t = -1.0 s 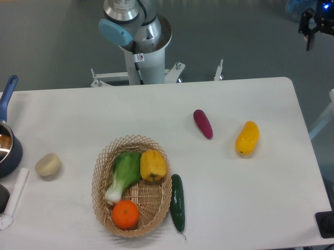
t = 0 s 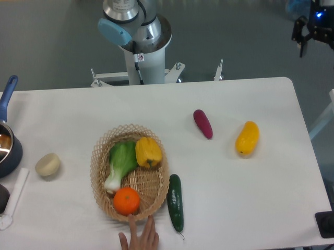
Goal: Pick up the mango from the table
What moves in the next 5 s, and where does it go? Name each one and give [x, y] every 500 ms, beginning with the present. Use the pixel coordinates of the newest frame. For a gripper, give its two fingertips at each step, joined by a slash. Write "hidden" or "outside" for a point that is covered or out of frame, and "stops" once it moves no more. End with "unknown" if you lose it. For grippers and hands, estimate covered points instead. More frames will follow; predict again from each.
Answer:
yellow mango: [247, 139] [247, 139] [247, 139] [247, 139] [247, 139] [247, 139] [247, 139] [247, 139] [248, 139] [253, 140] [260, 138]
wicker basket: [129, 173] [127, 170] [125, 167] stops
green bok choy: [121, 164] [118, 162] [116, 159] stops
yellow bell pepper: [149, 152] [146, 149] [143, 146] stops
orange fruit: [126, 201] [124, 198] [122, 195] stops
gripper: outside/[304, 56] [321, 84]/[287, 76] [291, 120]/[260, 111] [283, 136]/[254, 127] [275, 143]/[248, 133] [266, 144]/[240, 134] [262, 145]/[237, 134] [261, 144]/[236, 133] [254, 144]/[240, 138] [255, 144]/[251, 142] [263, 143]/[259, 141]

